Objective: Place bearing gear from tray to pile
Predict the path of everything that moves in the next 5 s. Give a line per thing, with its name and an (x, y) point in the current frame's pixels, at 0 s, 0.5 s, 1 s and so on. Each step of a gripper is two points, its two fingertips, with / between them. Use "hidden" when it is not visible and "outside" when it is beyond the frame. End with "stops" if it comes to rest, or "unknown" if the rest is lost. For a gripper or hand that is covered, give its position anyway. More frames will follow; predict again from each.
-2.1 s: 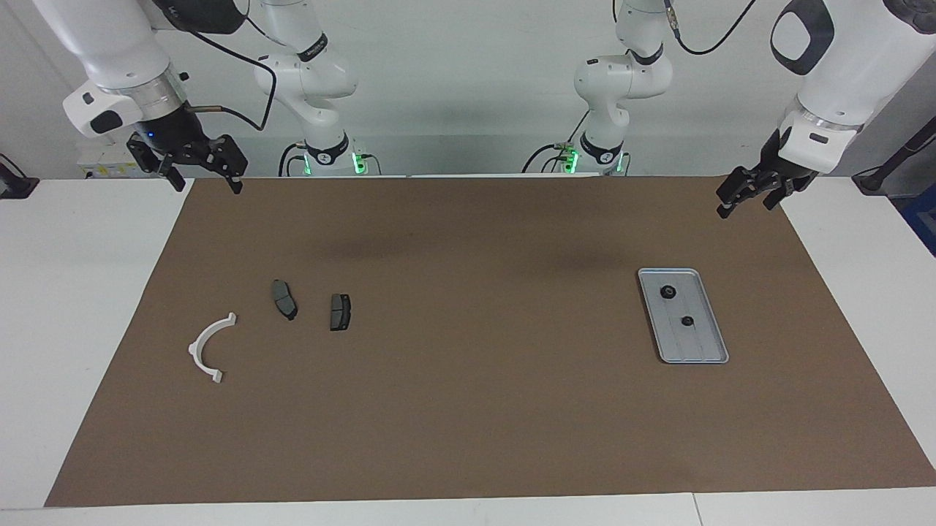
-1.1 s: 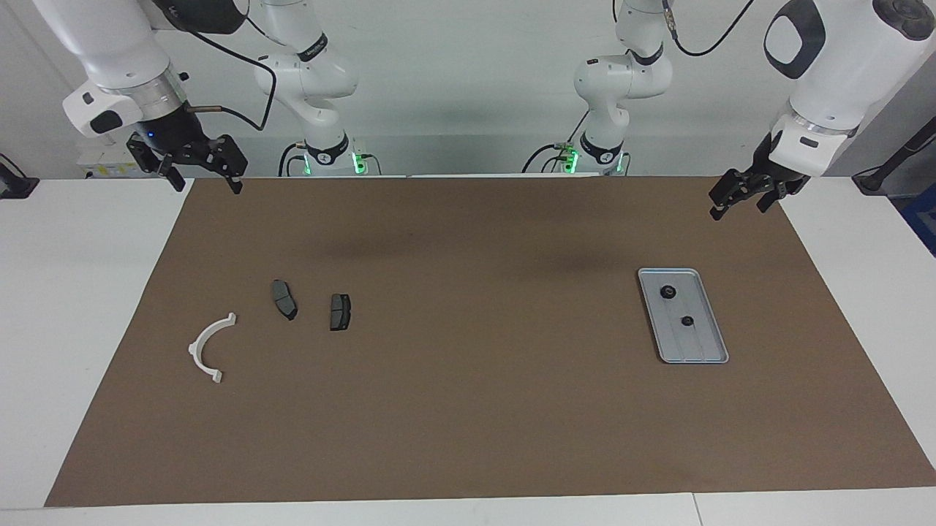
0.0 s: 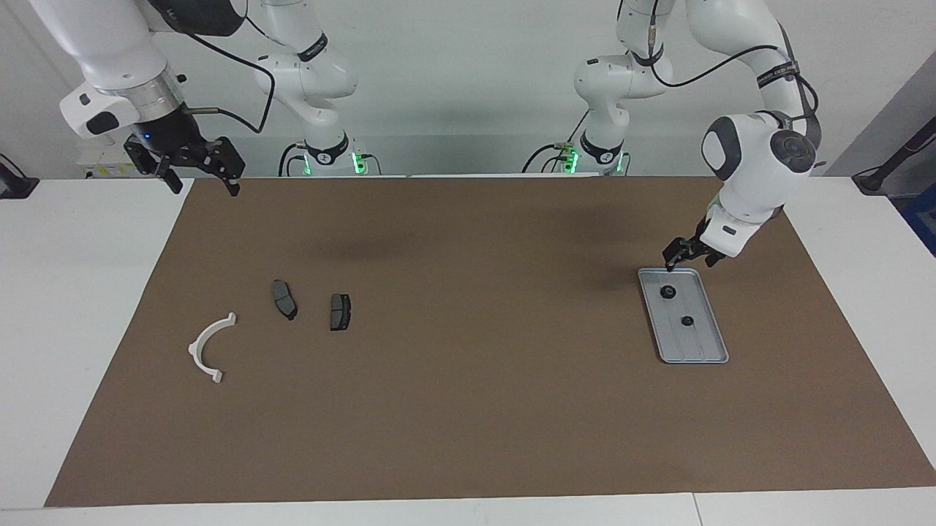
larger black bearing gear: (667, 292) (667, 292) (667, 292) (667, 292) (663, 292) (637, 288) (559, 296) (517, 323) (522, 324) stops
robot's left gripper: (671, 270)/(708, 265) (661, 286)/(694, 282) (655, 295)/(687, 290) (657, 297)/(683, 293) (665, 296)/(678, 294) (631, 294)/(644, 289) (523, 306)/(535, 300) (517, 328)/(529, 321) (519, 331)/(531, 323) (521, 334)/(541, 320) (588, 330)/(621, 310)
robot's right gripper: (180, 189)/(233, 192) (179, 189)/(231, 192) (180, 190)/(232, 193) (180, 194)/(232, 197) (182, 195)/(234, 198) (182, 196)/(234, 198) (176, 197)/(228, 199) (171, 210)/(224, 211) (173, 217)/(225, 218) (173, 217)/(225, 218) (170, 231)/(226, 231)

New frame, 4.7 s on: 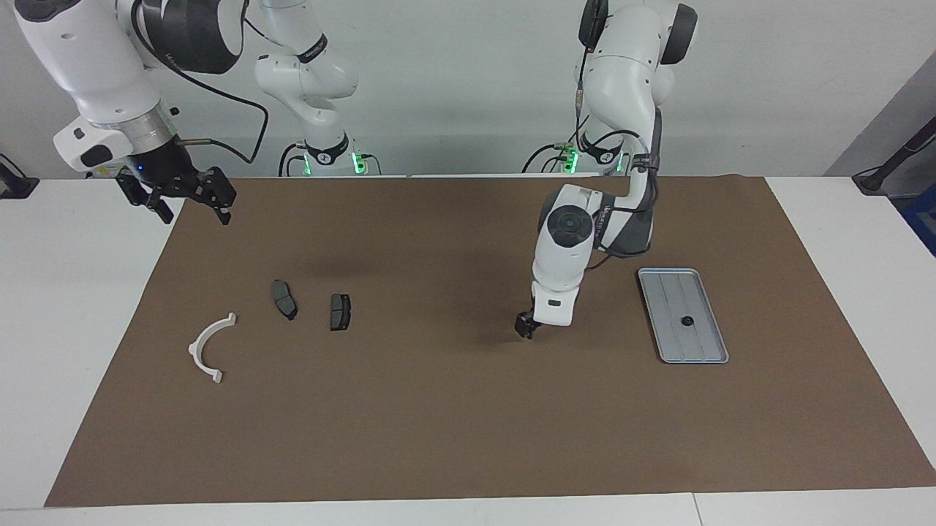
robot's left gripper: (531, 338)/(559, 318) (621, 326)/(655, 309) (667, 323)/(703, 318) (672, 322)/(700, 319) (671, 320)/(698, 317) (673, 323)/(700, 320) (676, 323)/(695, 321) (682, 323)/(691, 322) (683, 322)/(692, 321) (690, 318)/(699, 317) (692, 316)/(702, 315)
robot's right gripper: (171, 219)/(224, 220) (188, 251)/(244, 250) (339, 271)/(391, 274) (427, 255)/(476, 260) (482, 263)/(526, 269) (487, 281)/(530, 282) (495, 302)/(536, 302) (501, 318)/(542, 317) (505, 321)/(546, 320) stops

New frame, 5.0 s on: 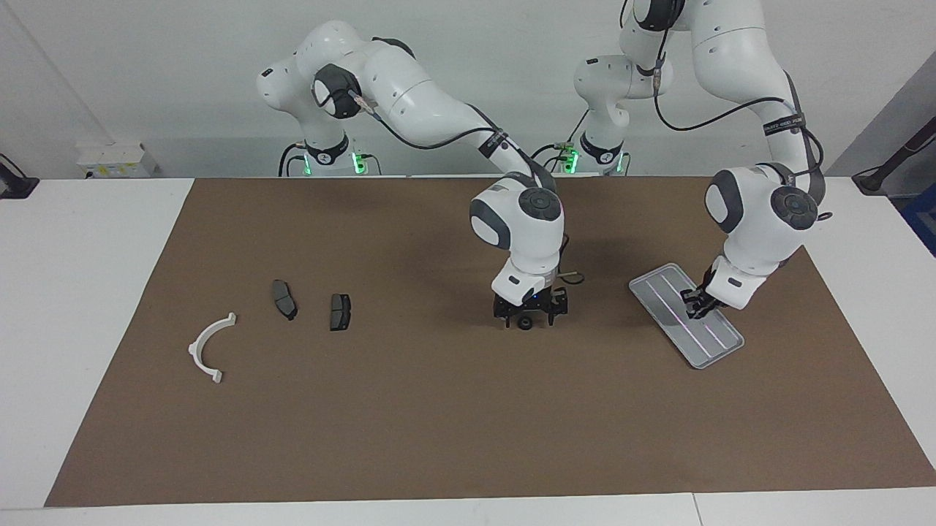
larger black bearing gear: (525, 323) (525, 323) (528, 323) (506, 331) (413, 344) (284, 358) (255, 359) (261, 356) (277, 351) stops
smaller black bearing gear: (692, 314) (686, 314) (681, 314) (659, 317) (577, 310) (487, 312) (467, 315) stops
robot's left gripper: (692, 316)/(702, 315) (687, 316)/(696, 314) (683, 316)/(693, 314) (659, 318)/(668, 315) (592, 316)/(600, 312) (483, 314)/(492, 310) (462, 318)/(471, 314) (463, 320)/(475, 314) (460, 324)/(485, 311) (505, 335)/(537, 312) (606, 316)/(639, 292)
robot's right gripper: (509, 326)/(549, 324) (507, 329)/(544, 327) (522, 328)/(537, 327) (506, 334)/(521, 334) (434, 346)/(451, 345) (280, 360)/(300, 357) (237, 363)/(256, 360) (261, 355)/(278, 351) (269, 355)/(285, 352) (269, 355)/(288, 351) (271, 353)/(314, 345)

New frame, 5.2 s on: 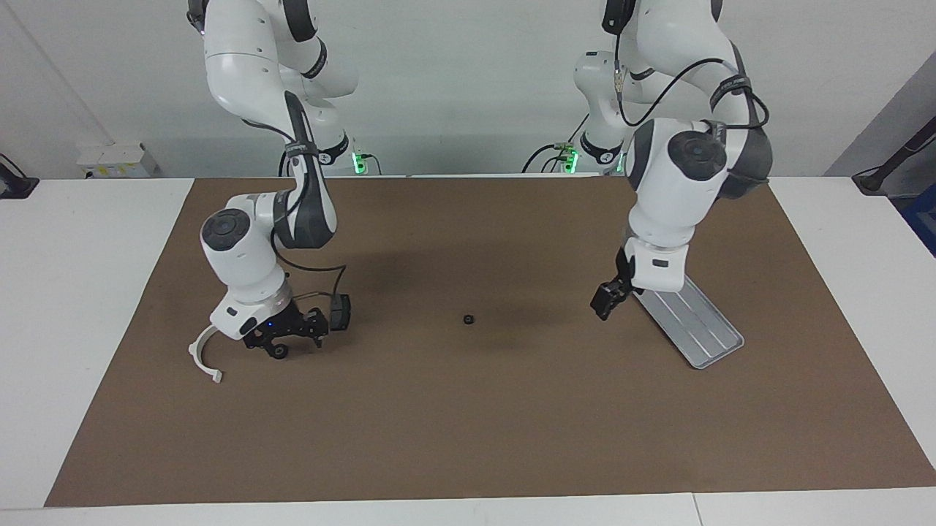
smaller black bearing gear: (468, 319) (468, 319) (468, 319) (468, 319) (468, 319) (468, 319) (468, 319) (468, 319) (468, 319) (468, 319) (418, 333)
robot's left gripper: (647, 291)/(681, 269) (691, 236)/(729, 219) (716, 212)/(757, 201) (709, 210)/(750, 199) (706, 198)/(748, 188) stops
robot's right gripper: (297, 340)/(343, 334) (365, 306)/(413, 303) (427, 290)/(472, 287) (434, 309)/(477, 306) (444, 317)/(485, 314) (443, 321)/(483, 318) (443, 320)/(482, 317) (455, 318)/(490, 315) (453, 321)/(485, 319) (464, 323)/(474, 322) (436, 338)/(446, 337)

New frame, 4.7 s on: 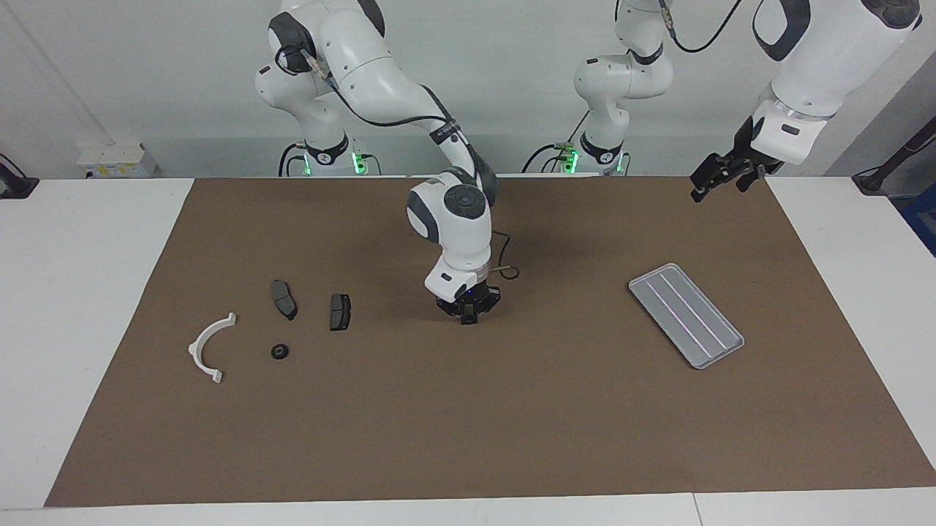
smaller black bearing gear: (468, 319) (393, 341) (318, 364) (308, 363) (316, 358) stops
robot's right gripper: (463, 323)/(473, 322) (410, 345)/(421, 345) (318, 364)/(330, 363) (305, 363)/(316, 361) (313, 359)/(324, 357) (312, 359)/(326, 356) (292, 352)/(336, 344) (238, 314)/(290, 308) (197, 220)/(253, 216) (182, 194)/(235, 194) (181, 195)/(234, 194)

